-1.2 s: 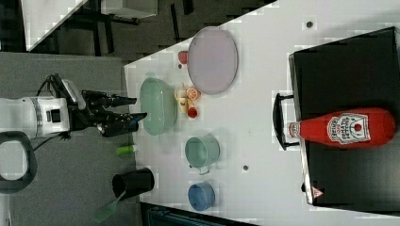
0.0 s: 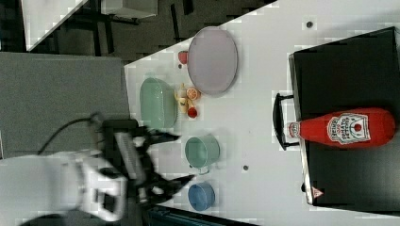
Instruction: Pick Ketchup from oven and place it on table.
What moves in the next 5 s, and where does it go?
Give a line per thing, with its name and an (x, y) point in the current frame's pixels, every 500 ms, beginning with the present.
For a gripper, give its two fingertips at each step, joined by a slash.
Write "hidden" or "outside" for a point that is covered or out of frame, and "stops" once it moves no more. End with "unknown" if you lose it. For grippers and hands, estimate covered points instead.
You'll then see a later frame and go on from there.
red plush ketchup bottle: (347, 128) (347, 128) (347, 128) (349, 127) (353, 126) (357, 124) (279, 110) (189, 95) (143, 90) (191, 108) (235, 125)
black robot gripper: (180, 137)/(195, 176) (255, 123)/(269, 167) (304, 115)/(315, 157) (328, 111)/(335, 150) (332, 109)/(336, 145) (335, 106)/(338, 141) (263, 101)/(269, 129) (180, 95)/(191, 116) (138, 97)/(152, 112) (184, 112)/(196, 127) (224, 126)/(235, 140)

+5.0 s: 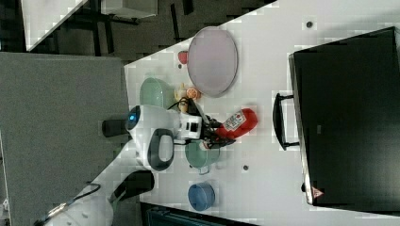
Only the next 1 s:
red plush ketchup bottle: (235, 125) (239, 126) (244, 128)
black robot gripper: (226, 127)/(236, 140) (204, 115)/(215, 133) (182, 104)/(194, 126)

